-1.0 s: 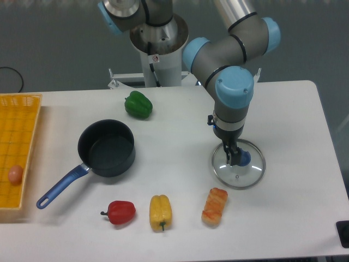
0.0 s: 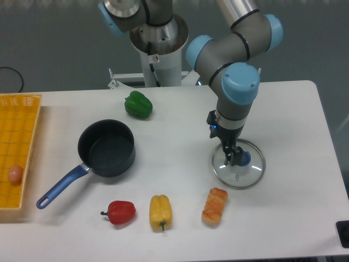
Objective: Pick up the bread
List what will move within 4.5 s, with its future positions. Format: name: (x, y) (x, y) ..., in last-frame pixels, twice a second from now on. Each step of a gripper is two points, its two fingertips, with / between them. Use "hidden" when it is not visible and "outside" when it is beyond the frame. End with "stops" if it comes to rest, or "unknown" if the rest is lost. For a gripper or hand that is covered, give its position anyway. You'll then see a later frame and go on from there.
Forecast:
orange bread loaf: (215, 206) (215, 206) (215, 206) (215, 206) (215, 206) (215, 206) (215, 206) (213, 205) (209, 201) (205, 198)
gripper: (227, 163)/(214, 138) (229, 168)/(205, 149) (230, 184)/(203, 169) (236, 196)/(207, 186) (236, 199)/(207, 189) (235, 202)/(207, 191) (235, 206)/(207, 195) (227, 206)/(206, 197) (220, 205)/(208, 200) (216, 197)/(205, 193)

